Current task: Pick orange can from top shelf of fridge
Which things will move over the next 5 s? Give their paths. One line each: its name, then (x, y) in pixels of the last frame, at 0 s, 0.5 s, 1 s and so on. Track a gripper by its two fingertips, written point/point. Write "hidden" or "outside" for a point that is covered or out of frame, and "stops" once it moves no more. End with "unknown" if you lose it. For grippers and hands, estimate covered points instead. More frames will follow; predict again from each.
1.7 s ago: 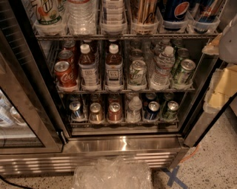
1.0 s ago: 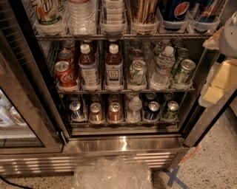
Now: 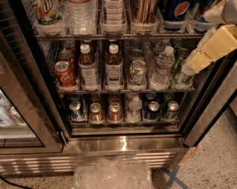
robot gripper: (185, 71)/(204, 16) (154, 70)/(176, 28) (122, 69)/(147, 39) (98, 59)/(125, 41) (92, 41)/(118, 27) (92, 41)/(119, 27) (99, 36)/(128, 24) (107, 32)/(139, 23) (113, 34)/(147, 27) (116, 26)/(149, 20) (120, 18)/(151, 13)

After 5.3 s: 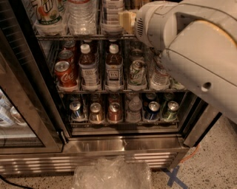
robot gripper: (120, 17)/(149, 13) (116, 16)/(146, 11) (117, 14)/(147, 10) (129, 10)/(160, 8) (136, 11)/(167, 10) (134, 16)/(166, 15) (131, 20)/(163, 19) (131, 17)/(163, 16) (131, 14)/(162, 14) (130, 12)/(161, 12) (128, 11)/(158, 11)

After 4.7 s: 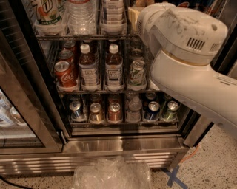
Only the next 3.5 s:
orange can: (144, 14) (144, 14) (144, 13) (144, 13) (143, 7) hidden hidden (127, 32)
robot gripper: (129, 12)/(160, 11) (128, 11)/(157, 11) (131, 10)/(153, 10) (132, 10)/(153, 11) (131, 5)/(153, 6) outside outside (113, 41)/(139, 37)

